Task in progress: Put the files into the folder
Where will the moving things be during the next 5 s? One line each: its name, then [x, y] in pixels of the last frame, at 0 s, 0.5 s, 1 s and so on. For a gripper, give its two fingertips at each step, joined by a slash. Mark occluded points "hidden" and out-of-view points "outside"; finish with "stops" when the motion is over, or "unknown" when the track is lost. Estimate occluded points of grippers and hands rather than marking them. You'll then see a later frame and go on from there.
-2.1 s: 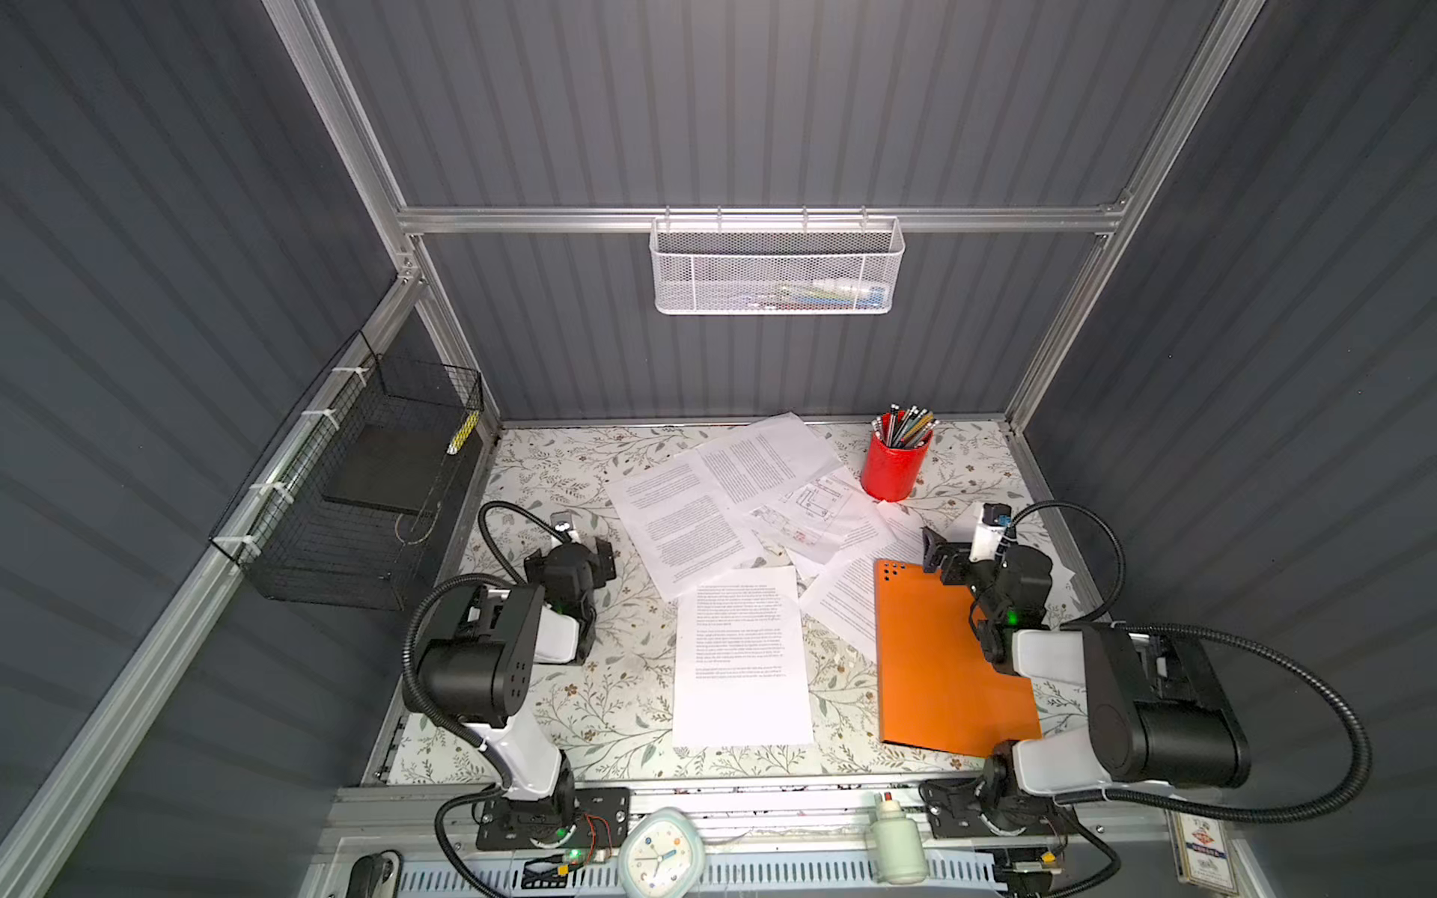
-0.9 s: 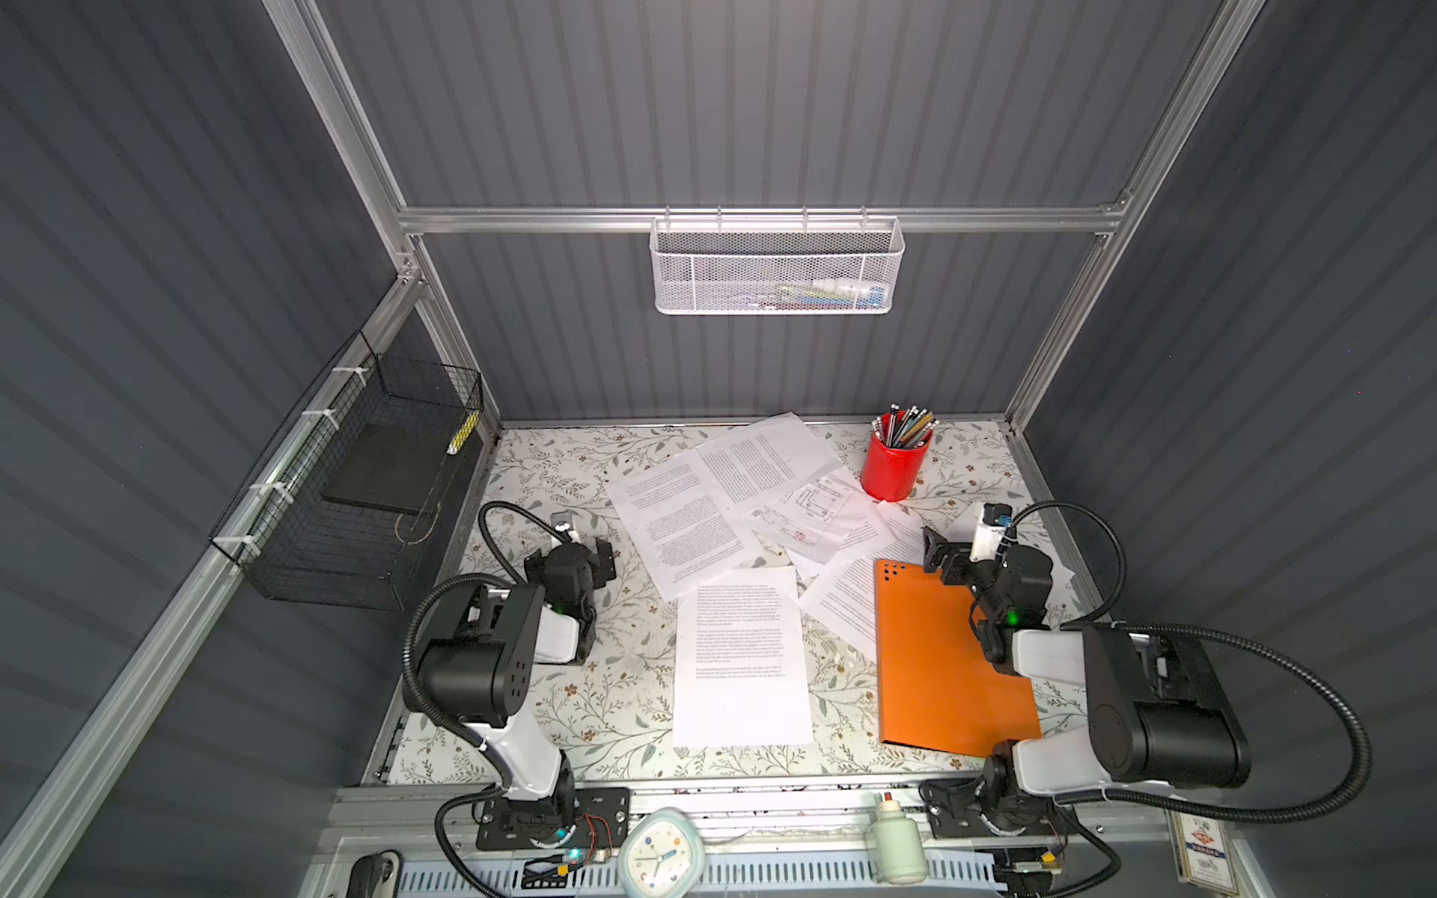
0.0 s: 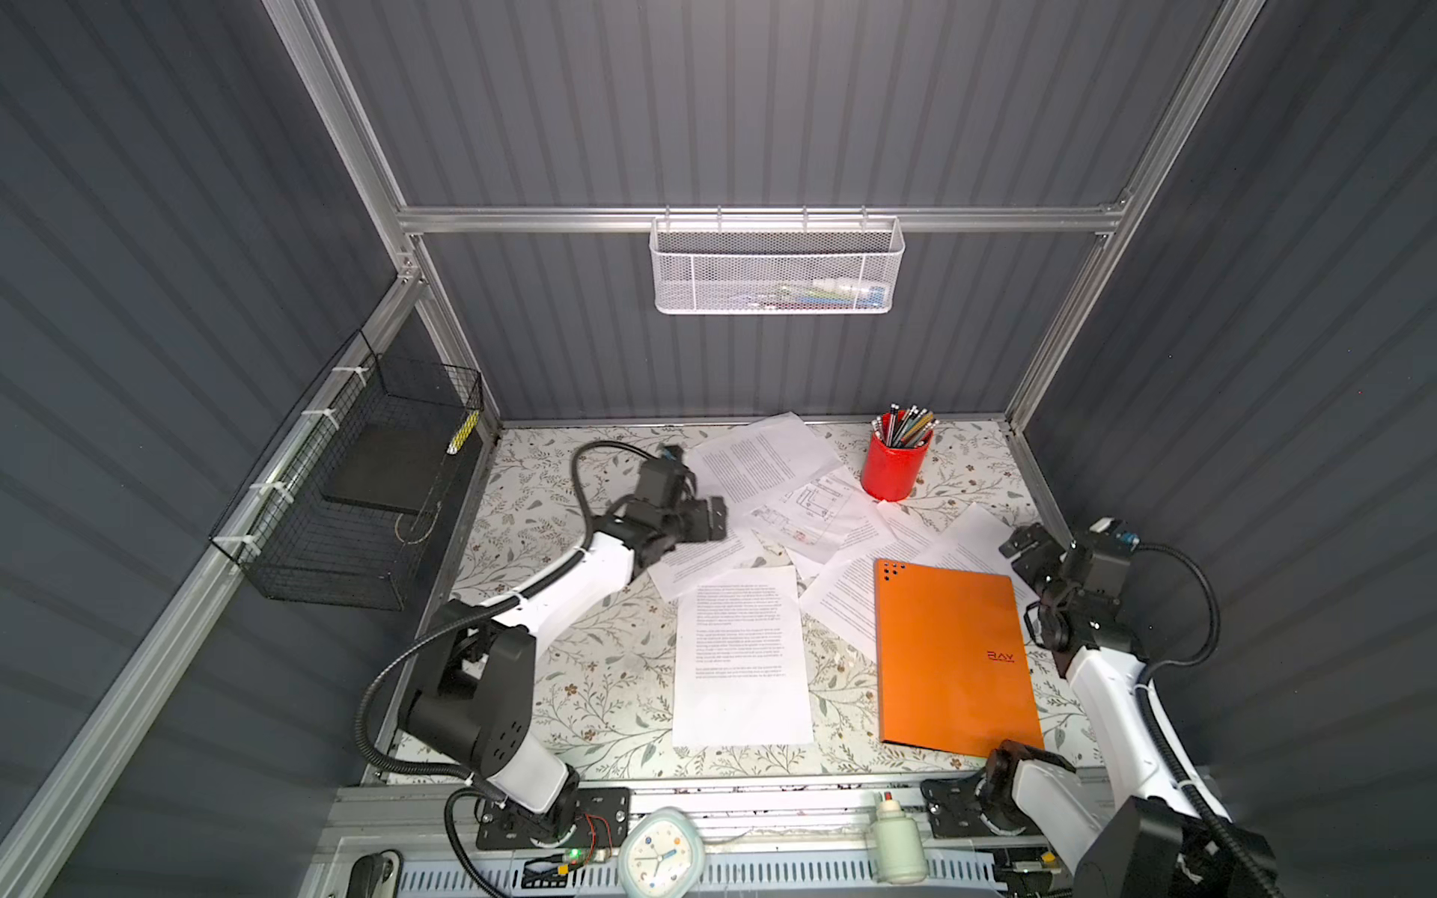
orange folder with black interior: [952, 656] [952, 656] [950, 656] [934, 651] [873, 624] [867, 620] [867, 620] [867, 619] [867, 616] [870, 609] [875, 603]
printed white sheet: [979, 572] [979, 572] [979, 572] [968, 568] [945, 559] [939, 557] stops
robot's left gripper: [675, 515]/[727, 513] [819, 610]/[865, 624] [859, 630]/[905, 641] [861, 621]/[907, 627] [837, 574]/[883, 575] [788, 563]/[836, 569] [794, 591]/[833, 597] [799, 596]/[837, 601] [801, 596]/[838, 601] [809, 588]/[846, 585] [787, 556]/[837, 558]
robot's right gripper: [1020, 530]/[1062, 574] [1013, 601]/[1029, 656] [1009, 602]/[1021, 657] [994, 597]/[1006, 650] [933, 588]/[947, 637] [919, 584]/[941, 630] [922, 588]/[945, 635] [919, 586]/[940, 631] [925, 565]/[945, 607] [902, 569]/[916, 590] [913, 568]/[915, 569]

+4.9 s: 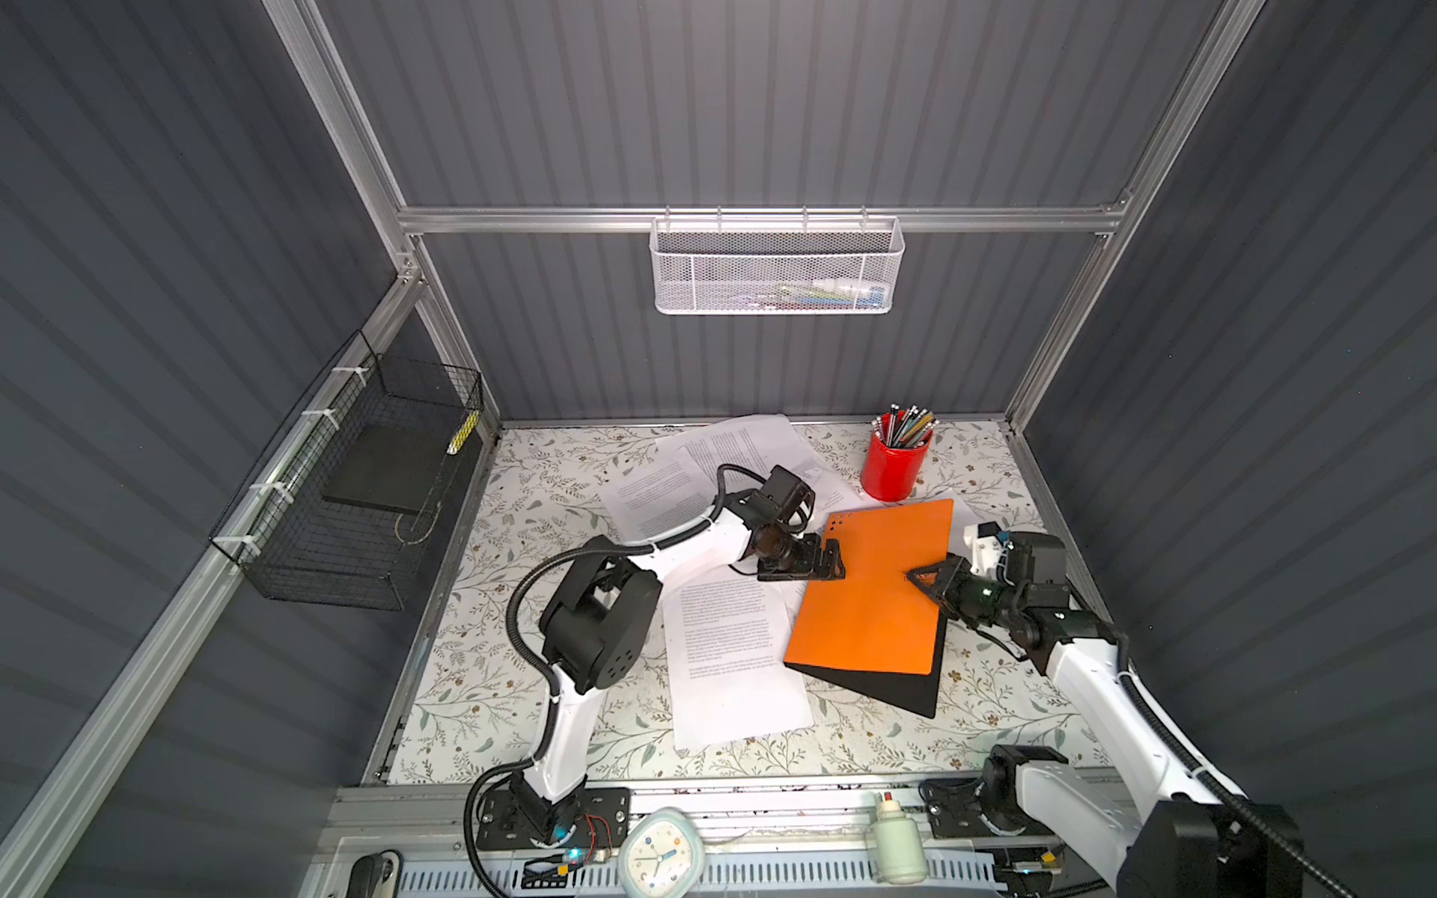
orange folder with black interior: [873, 604] [882, 597] [858, 603] [840, 597] [779, 608] stops
robot's left gripper: [794, 574]/[842, 573] [721, 510]/[775, 511] [674, 534]/[729, 531] [659, 529]/[713, 523] [596, 449]/[652, 432] [708, 584]/[756, 576] [705, 610]/[753, 603] stops
robot's right gripper: [909, 574]/[915, 581] [913, 553]/[915, 554] [851, 546]/[853, 546] [794, 532]/[819, 535] [678, 539]/[706, 539] [799, 597]/[812, 599] [787, 624]/[797, 625] [784, 627]/[790, 629] [787, 629]/[789, 629] [791, 629]/[793, 630] [784, 604]/[803, 611]

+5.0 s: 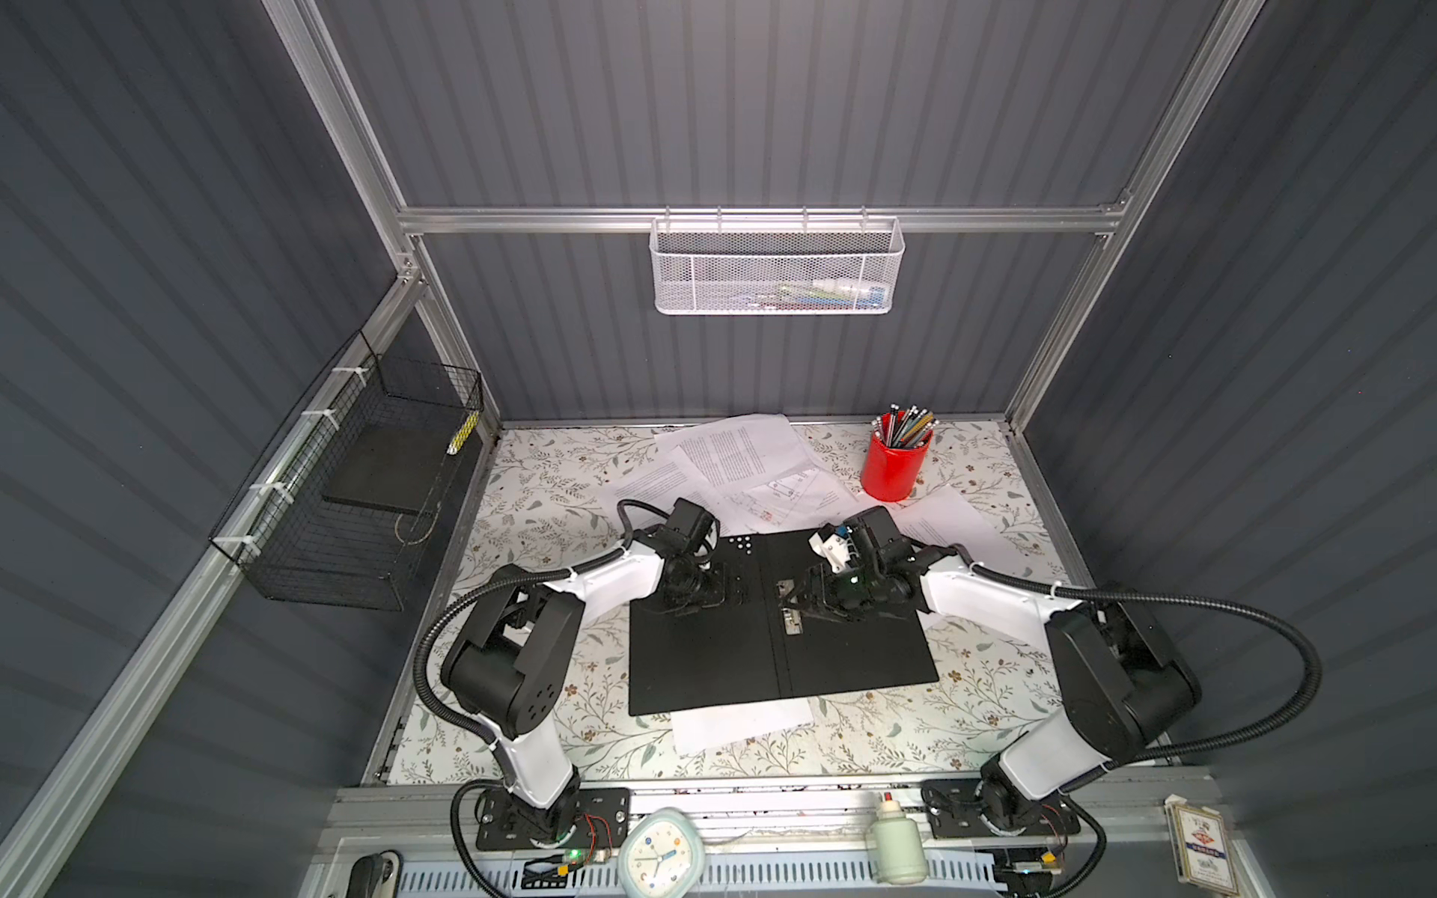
orange folder with black interior: [777, 617] [777, 617] [777, 617] [777, 617] [751, 611] [726, 605] [705, 599] stops
printed white sheet: [727, 651] [727, 651] [727, 651] [727, 651] [703, 645] [679, 640] [660, 635] stops
printed white sheet: [932, 555] [932, 555] [932, 555] [932, 555] [921, 554] [911, 553] stops
white text page: [676, 521] [676, 521] [676, 521] [676, 521] [661, 517] [647, 513] [635, 509] stops
robot's left gripper: [698, 607]/[746, 600] [698, 607]/[747, 600] [698, 606]/[747, 599] [634, 587]/[683, 568] [612, 634]/[659, 609] [612, 634]/[659, 606] [588, 609]/[631, 575] [633, 609]/[680, 587] [647, 638]/[692, 615] stops
robot's right gripper: [784, 604]/[803, 611] [798, 634]/[802, 635] [768, 550]/[785, 559] [836, 549]/[876, 566] [896, 604]/[936, 637] [871, 604]/[906, 634] [819, 583]/[849, 609] [771, 624]/[802, 631] [730, 690]/[757, 691] [715, 703]/[739, 706] [706, 693]/[728, 700]

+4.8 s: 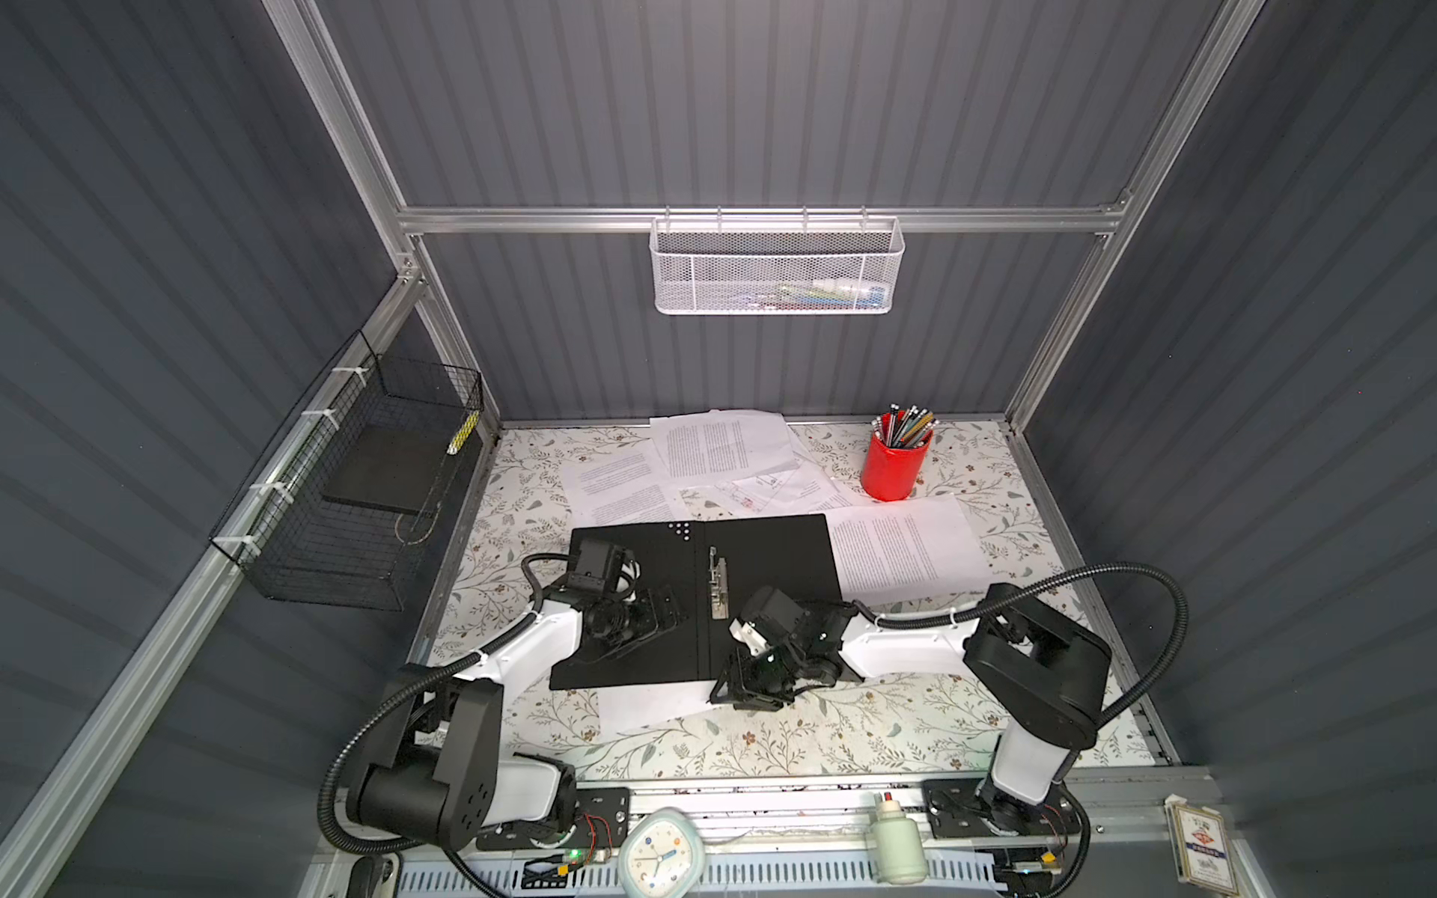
printed white sheet: [660, 635] [660, 635] [666, 637] [677, 638] [778, 559] [806, 516] [774, 544] [788, 586] stops
robot's left gripper: [641, 640]/[686, 617] [638, 644]/[683, 621] [633, 640]/[680, 615] [639, 576]/[687, 553] [632, 530]/[680, 507] [623, 531]/[671, 508] [624, 546]/[672, 524] [627, 563]/[674, 541] stops
robot's right gripper: [711, 700]/[734, 705] [711, 692]/[724, 698] [726, 694]/[728, 695] [729, 661]/[731, 662] [791, 535]/[792, 536] [810, 447]/[811, 448] [826, 562]/[827, 563] [840, 612]/[841, 613] [834, 615]/[835, 616] stops

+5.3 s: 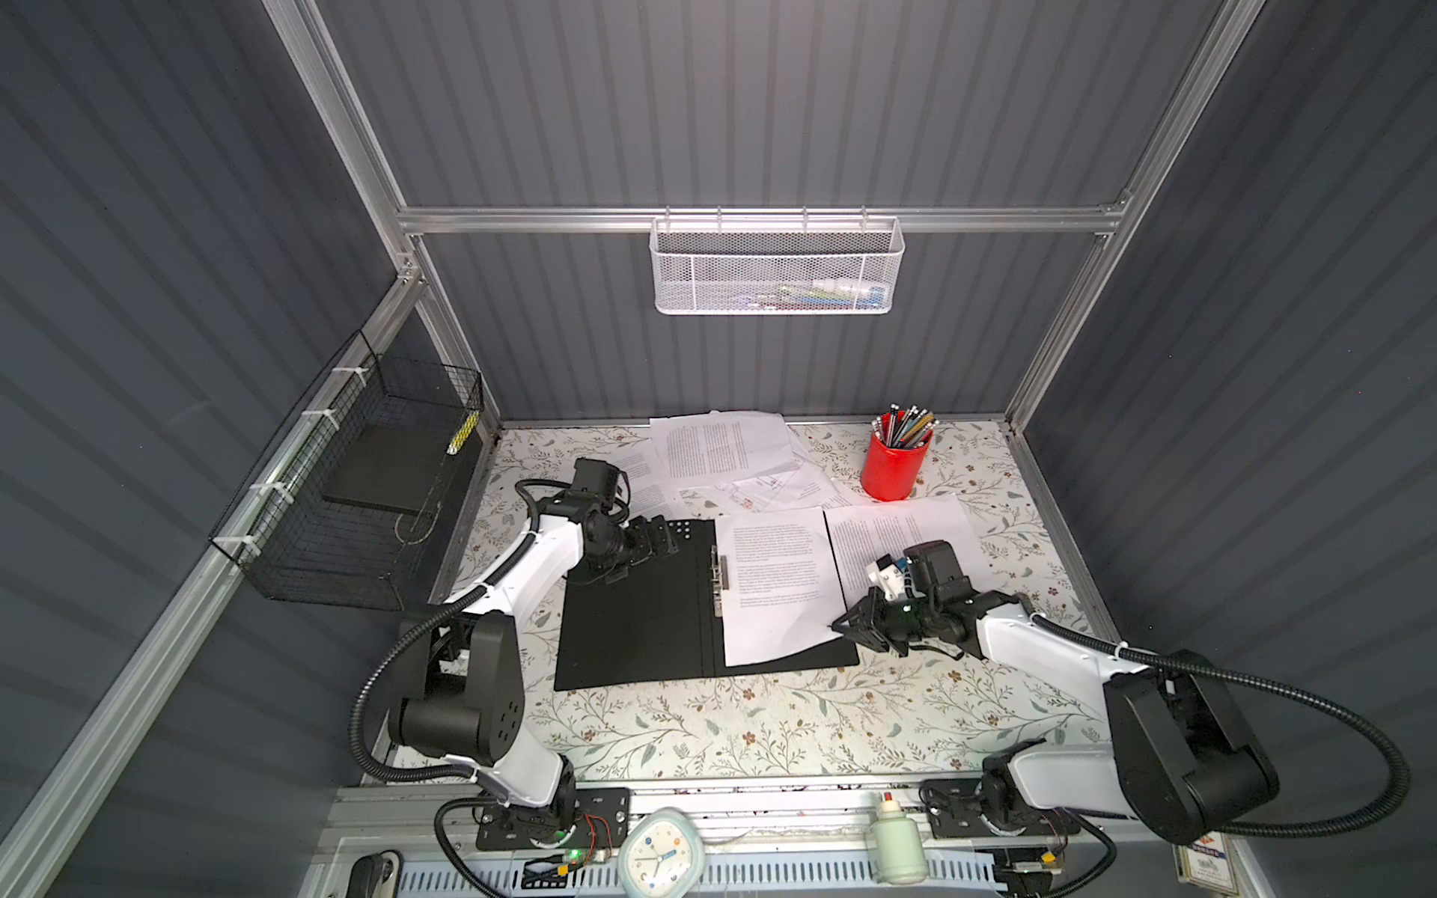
robot's left gripper: [629, 571]/[676, 549] [630, 572]/[677, 550] [639, 568]/[686, 548] [676, 572]/[726, 559] [676, 570]/[726, 557] [675, 567]/[725, 555] [678, 556]/[726, 544] [683, 552]/[732, 541] [797, 548]/[849, 553] [827, 567]/[879, 575] [823, 574]/[874, 583]
robot's right gripper: [833, 626]/[838, 631] [827, 625]/[851, 646] [835, 612]/[875, 639] [866, 576]/[909, 603] [861, 569]/[904, 596] [865, 549]/[909, 569] [873, 546]/[919, 565] [893, 538]/[938, 561] [944, 537]/[976, 578] [952, 552]/[978, 597] [941, 561]/[965, 606]

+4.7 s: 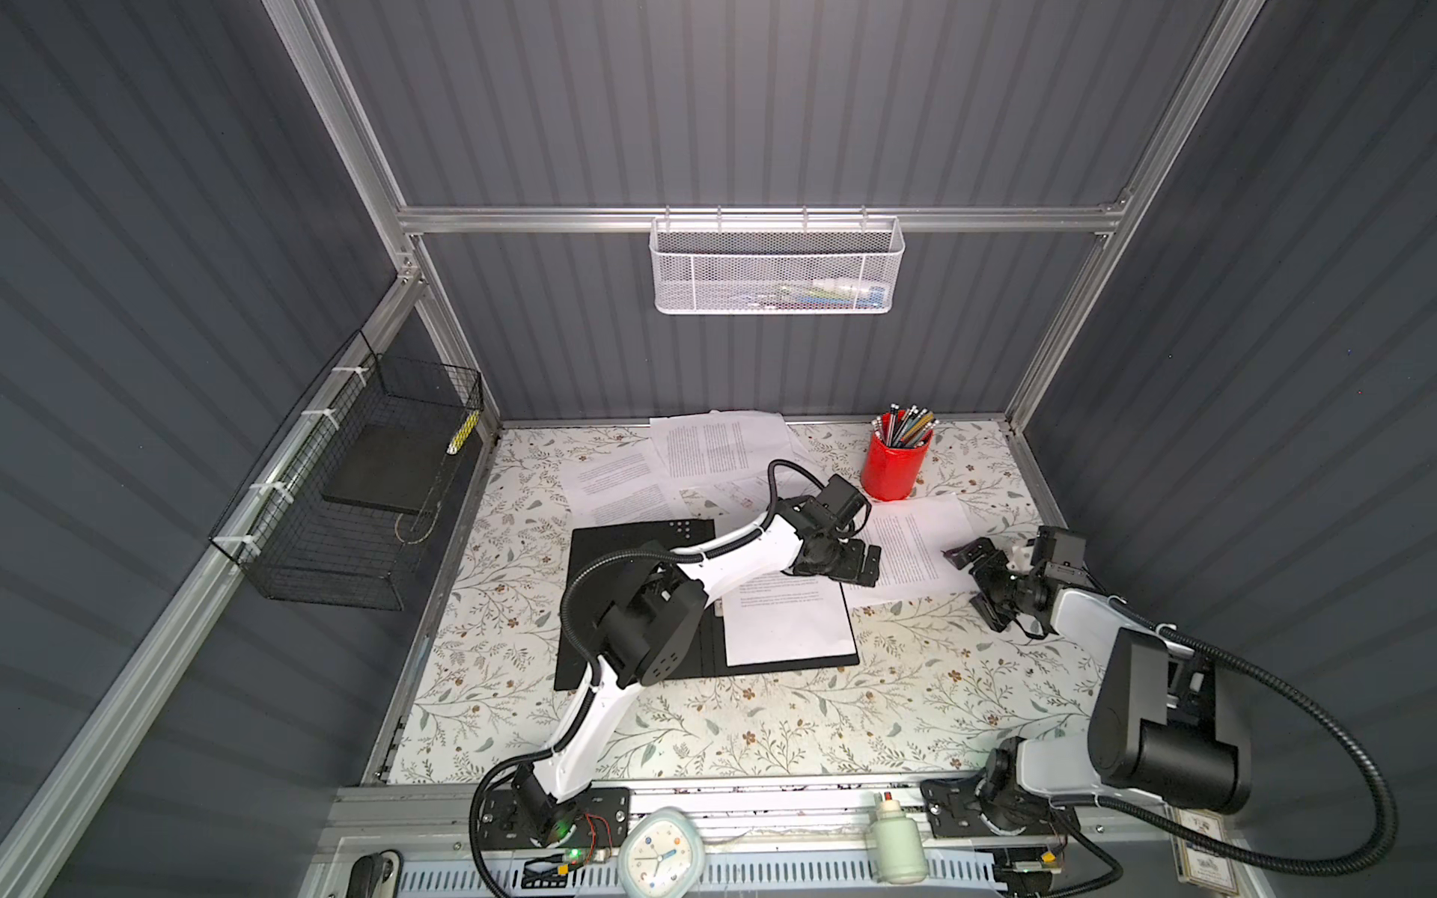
printed white sheet: [903, 552] [903, 552] [903, 552] [903, 552] [901, 552] [898, 551] [898, 554] [910, 556] [881, 559] [845, 561] [809, 563]
robot's left gripper: [827, 569]/[878, 577] [817, 582]/[867, 591] [815, 582]/[866, 592] [843, 559]/[893, 566] [842, 567]/[891, 574] [841, 568]/[889, 577] [840, 571]/[889, 579] [848, 565]/[897, 571] [764, 477]/[816, 480] [646, 532]/[699, 520] [641, 538]/[693, 526]
robot's right gripper: [947, 555]/[971, 600] [939, 561]/[962, 606] [938, 543]/[957, 588] [939, 548]/[958, 593] [934, 541]/[950, 586] [901, 555]/[913, 590] [903, 570]/[906, 582] [929, 560]/[930, 562] [936, 515]/[938, 516] [809, 519]/[810, 519] [836, 561]/[837, 561]

